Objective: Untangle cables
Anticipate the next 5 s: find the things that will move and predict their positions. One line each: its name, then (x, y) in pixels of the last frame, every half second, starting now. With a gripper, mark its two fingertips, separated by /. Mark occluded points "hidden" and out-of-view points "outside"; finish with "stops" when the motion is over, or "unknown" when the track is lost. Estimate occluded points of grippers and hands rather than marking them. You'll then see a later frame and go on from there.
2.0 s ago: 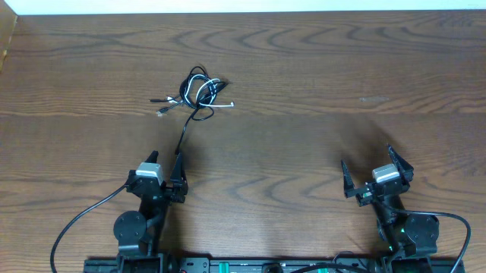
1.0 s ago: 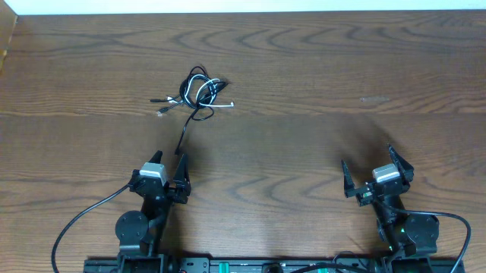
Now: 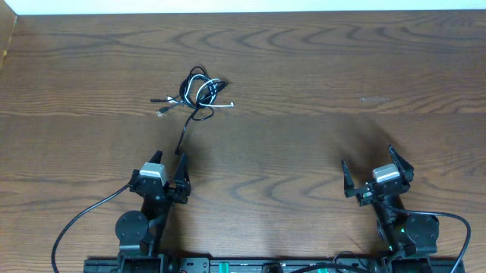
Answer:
left gripper: (160, 151)/(185, 154) (160, 151)/(185, 154) (160, 151)/(185, 154) (160, 151)/(185, 154) (160, 151)/(185, 154) (160, 151)/(185, 154) (160, 151)/(185, 154) (160, 151)/(185, 154) (155, 149)/(182, 151) (151, 139)/(175, 142) (158, 119)/(173, 129)

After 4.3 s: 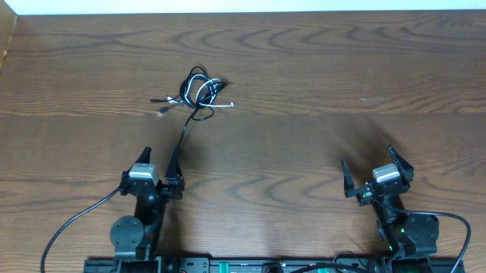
left gripper: (148, 147)/(176, 147) (155, 127)/(174, 134) (162, 107)/(172, 121) (169, 86)/(170, 108) (170, 70)/(176, 87) (176, 72)/(181, 90) (182, 79)/(185, 97) (187, 86)/(185, 99) (190, 86)/(187, 98) (192, 80)/(190, 95) (195, 78)/(193, 94)

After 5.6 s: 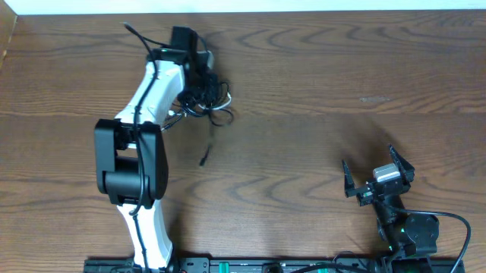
tangled black and white cables: (204, 105) (235, 117) (252, 120) (255, 120) (255, 120) (255, 120) (254, 123) (259, 129) (258, 131) (244, 127) (229, 127)
left gripper: (208, 88)/(207, 94) (235, 96)/(233, 101) (242, 93)/(240, 107) (231, 88)/(231, 107) (233, 96)/(233, 116) (243, 103)/(243, 119) (243, 111)/(243, 117) (249, 115)/(247, 120) (244, 113)/(242, 118) (225, 107)/(223, 112) (210, 108)/(209, 113)

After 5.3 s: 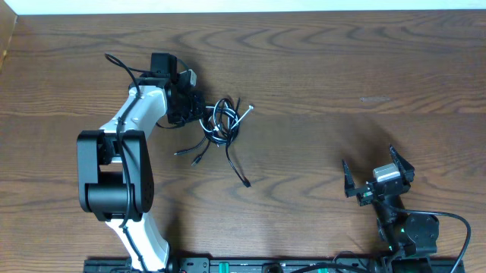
tangled black and white cables: (220, 127) (231, 130) (244, 134) (247, 135) (246, 135) (246, 134) (244, 134) (243, 133) (244, 134) (248, 136) (248, 136)
left gripper: (200, 108)/(200, 113) (213, 108)/(212, 113) (227, 109)/(226, 113) (230, 109)/(230, 114) (230, 109)/(229, 114) (229, 109)/(228, 114) (228, 109)/(227, 114) (227, 109)/(227, 113) (229, 109)/(228, 114) stops

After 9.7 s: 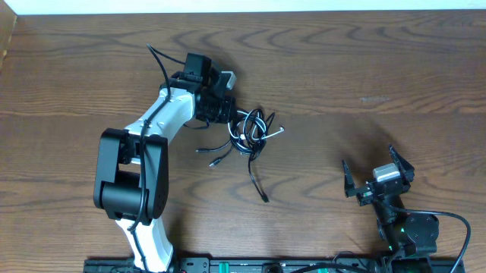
left gripper: (233, 111)/(232, 115) (235, 110)/(233, 114) (231, 107)/(230, 111) (218, 97)/(218, 103) stops

